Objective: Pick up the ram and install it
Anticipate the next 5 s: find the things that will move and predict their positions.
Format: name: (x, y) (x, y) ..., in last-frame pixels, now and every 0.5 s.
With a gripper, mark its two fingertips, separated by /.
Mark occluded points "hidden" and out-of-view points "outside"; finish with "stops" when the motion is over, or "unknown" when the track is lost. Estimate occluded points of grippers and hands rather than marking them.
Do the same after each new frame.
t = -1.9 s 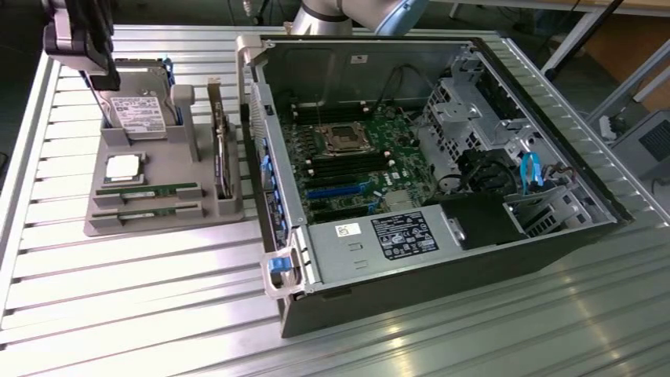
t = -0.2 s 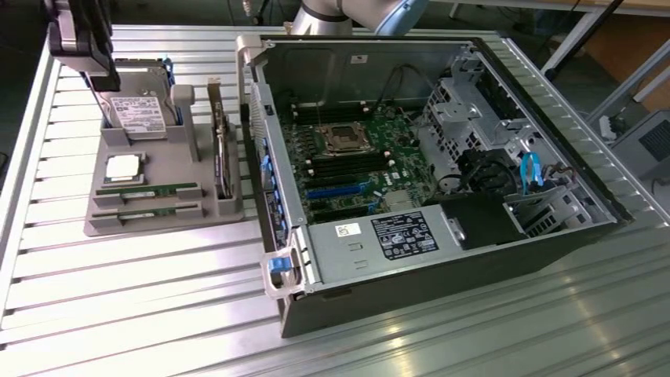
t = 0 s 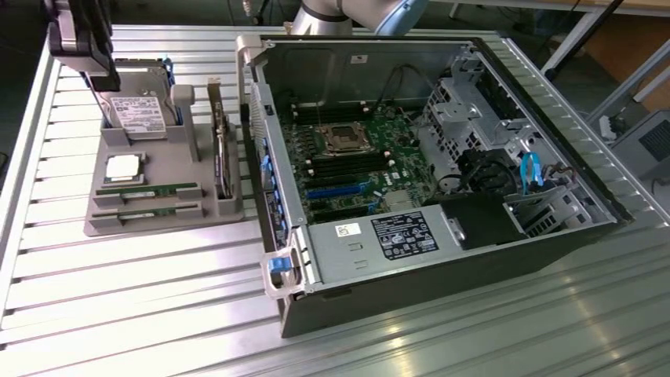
gripper: (110, 85)/(110, 85) (110, 79)/(109, 92) (111, 82)/(110, 95) (114, 90)/(113, 103) (116, 97)/(115, 109) (120, 108)/(120, 120) (124, 117)/(123, 129) (127, 125)/(127, 137) (130, 133)/(130, 145) (132, 138)/(132, 150) (135, 145)/(135, 157)

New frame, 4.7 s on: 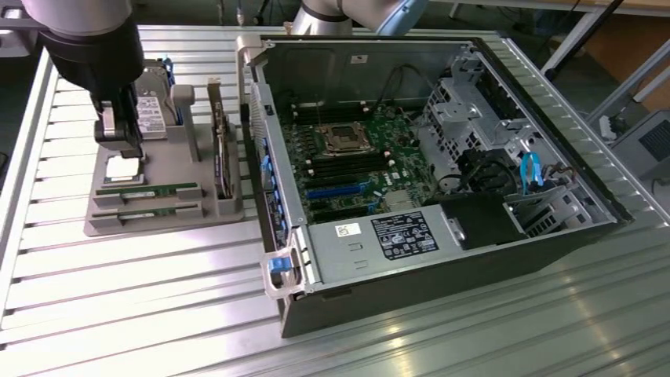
gripper: (133, 141)/(133, 153) (136, 148)/(135, 159) (136, 150)/(136, 162) (135, 164)/(135, 176) (134, 170)/(134, 182) (136, 174)/(136, 187) (137, 178)/(137, 191) (138, 178)/(137, 191) (138, 178)/(137, 191) (138, 178)/(138, 191) (146, 177)/(147, 190)

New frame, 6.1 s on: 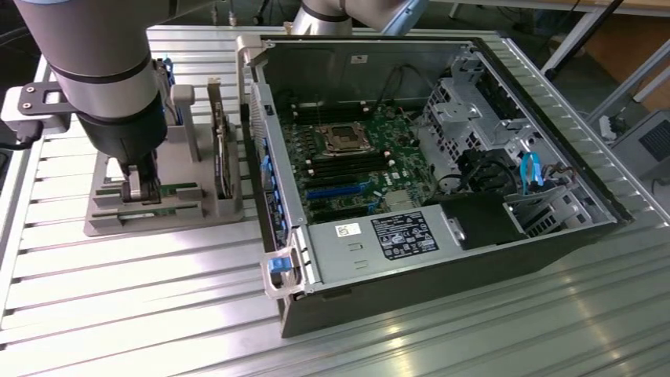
gripper: (151, 188)/(151, 200) (151, 192)/(151, 204) (153, 196)/(153, 208) (154, 201)/(155, 213) (155, 202)/(155, 214) (156, 203)/(156, 215) (162, 202)/(163, 214) (162, 204)/(163, 216) (163, 206)/(163, 213) stops

